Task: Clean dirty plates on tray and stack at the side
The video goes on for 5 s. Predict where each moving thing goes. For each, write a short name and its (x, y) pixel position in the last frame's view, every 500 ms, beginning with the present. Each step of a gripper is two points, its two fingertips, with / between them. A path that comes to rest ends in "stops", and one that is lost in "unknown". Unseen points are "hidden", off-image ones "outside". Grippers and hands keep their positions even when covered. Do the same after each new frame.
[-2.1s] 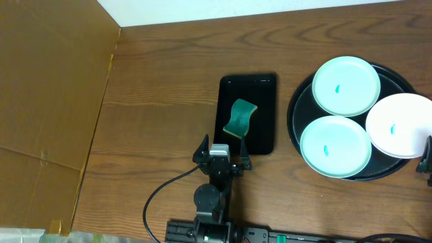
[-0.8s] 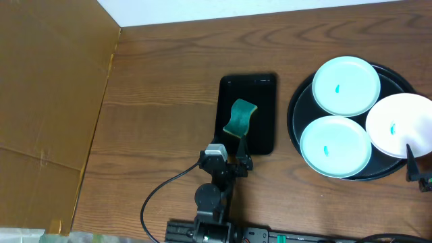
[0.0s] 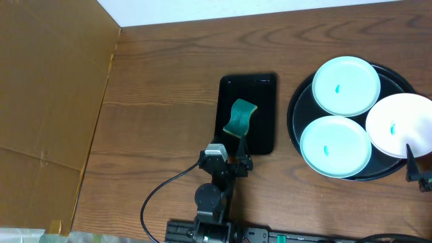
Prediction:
green and yellow sponge: (240, 118) (240, 118) (240, 118) (240, 118) (240, 118) (241, 120) (241, 125) (241, 128) (242, 130) (244, 132) (245, 133)
black rectangular tray: (246, 113) (246, 113) (246, 113) (246, 113) (246, 113) (246, 114) (247, 117) (248, 118) (250, 120) stops
left gripper: (216, 136)/(244, 135) (227, 132)/(252, 134) (235, 125)/(252, 125) (240, 119)/(256, 128) (233, 116)/(249, 124) (232, 120)/(251, 124) (233, 124)/(251, 128) (234, 127)/(251, 131) (236, 130)/(252, 132) stops
right gripper: (408, 143)/(431, 143) (400, 139)/(426, 138) (403, 120)/(413, 123) (386, 110)/(389, 115) (389, 117)/(391, 122) (392, 120)/(393, 124) stops

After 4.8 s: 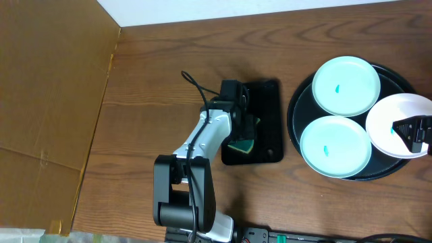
green and yellow sponge: (245, 133) (245, 133) (245, 134) (245, 134) (246, 134) (246, 137) (250, 134) (253, 134) stops
left gripper: (237, 132)/(254, 134) (237, 131)/(254, 133) (236, 130)/(254, 132) (236, 130)/(254, 133) (237, 132)/(254, 134) (238, 136)/(255, 134) (239, 137)/(260, 128) (242, 138)/(261, 131) (246, 134)/(265, 131) stops

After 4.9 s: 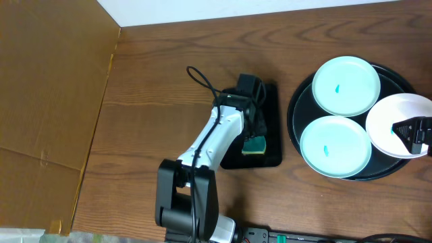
green and yellow sponge: (254, 136) (255, 136) (254, 134) (252, 132) (250, 130) (251, 130) (260, 126) (270, 125) (275, 128) (298, 128) (330, 137)
mint green plate: (335, 146) (335, 146) (335, 146) (335, 146) (335, 146) (332, 146) (330, 145) (332, 141) (337, 136) stops
mint green plate: (346, 86) (346, 86) (346, 86) (346, 86) (346, 86) (346, 86) (347, 86) (351, 82) (356, 77) stops
white plate: (402, 126) (402, 126) (402, 126) (402, 126) (402, 126) (403, 126) (404, 126) (405, 124) (408, 120) stops
left gripper: (246, 134)/(265, 133) (248, 136)/(267, 133) (246, 135)/(264, 132) (244, 134)/(262, 132) (242, 133)/(259, 131) (242, 133)/(260, 131) (251, 129)/(267, 129) (261, 127)/(275, 127) (266, 128)/(279, 128) (290, 130)/(304, 130) (321, 136)/(335, 136)
right gripper: (392, 124)/(394, 128) (392, 124)/(394, 128) (381, 131)/(385, 135) (371, 139)/(377, 142) (360, 147)/(369, 148) (357, 143)/(365, 145) (356, 141)/(362, 142) (357, 138)/(363, 140) stops

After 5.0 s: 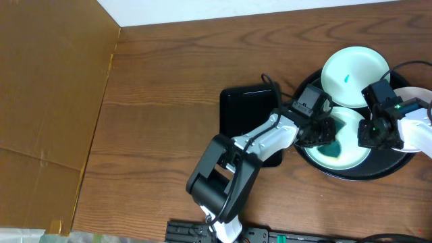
green and yellow sponge: (330, 137) (324, 135) (323, 133) (333, 133) (317, 135) (323, 136) (330, 133) (275, 119) (246, 128) (248, 132) (247, 132)
white plate: (408, 119) (408, 122) (407, 124) (407, 123) (406, 128) (407, 129) stops
left gripper: (321, 136)/(335, 136) (315, 134)/(329, 133) (315, 132)/(328, 130) (325, 134)/(338, 132) (312, 136)/(327, 137) (317, 136)/(331, 136) (321, 132)/(334, 131) (267, 122)/(281, 122) (240, 127)/(257, 124) (241, 130)/(259, 127) (235, 128)/(254, 125)

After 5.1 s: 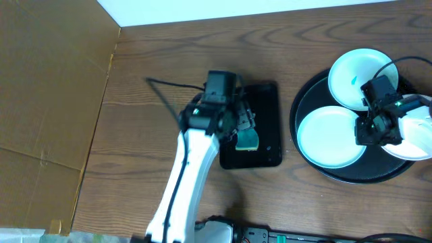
mint green plate: (331, 137) (299, 118) (267, 99) (248, 85) (251, 80) (251, 79) (253, 81) (256, 86) (277, 95) (398, 59) hidden
right gripper: (356, 136)/(362, 137) (321, 122)/(327, 124) (286, 108)/(291, 111) (264, 99)/(269, 102) (263, 96)/(268, 100) (263, 96)/(268, 99) (264, 97)/(269, 100) (266, 102)/(271, 105) (296, 103)/(301, 106) outside outside

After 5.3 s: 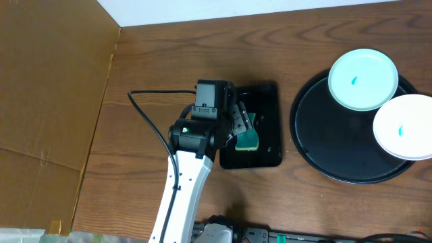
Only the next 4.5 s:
white plate: (410, 127) (410, 127) (410, 127) (406, 127) (397, 119) (354, 129) (332, 137) stops
left gripper: (231, 132)/(250, 126) (231, 132)/(250, 126) (231, 132)/(250, 126) (231, 132)/(250, 126) (231, 132)/(250, 126) (231, 132)/(250, 126) (231, 133)/(250, 127) (232, 133)/(252, 127) (236, 134)/(260, 130) (238, 136)/(257, 132)
right gripper: outside outside outside outside (430, 122)/(431, 124) (384, 126)/(389, 128) (363, 125)/(372, 128) (370, 120)/(380, 126) (371, 122)/(377, 131) (371, 123)/(378, 132)

